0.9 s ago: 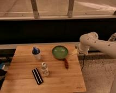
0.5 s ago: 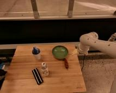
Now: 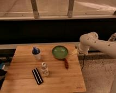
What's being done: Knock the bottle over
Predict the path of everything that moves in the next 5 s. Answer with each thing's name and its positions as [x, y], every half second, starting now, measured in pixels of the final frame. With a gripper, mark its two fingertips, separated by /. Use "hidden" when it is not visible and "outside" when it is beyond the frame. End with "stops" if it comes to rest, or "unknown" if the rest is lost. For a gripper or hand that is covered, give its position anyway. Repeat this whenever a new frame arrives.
robot's right gripper: [73, 55]/[84, 54] [73, 55]/[84, 54] [75, 55]/[81, 54] [78, 55]/[79, 55] [73, 57]/[74, 57] [68, 62]/[68, 61] [63, 65]/[64, 65] [62, 66]/[63, 65] [57, 67]/[58, 67] [58, 70]/[58, 70] [56, 71]/[57, 71]

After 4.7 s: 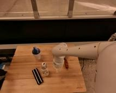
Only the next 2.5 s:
clear bottle with white cap: [45, 70] [45, 70] [45, 70] [43, 67] [41, 65] [39, 63]
robot's right gripper: [57, 71]/[57, 71] [55, 71]/[56, 71] [53, 72]/[53, 71] [48, 72]/[49, 71] [44, 69]/[45, 69] [48, 63]/[49, 62]

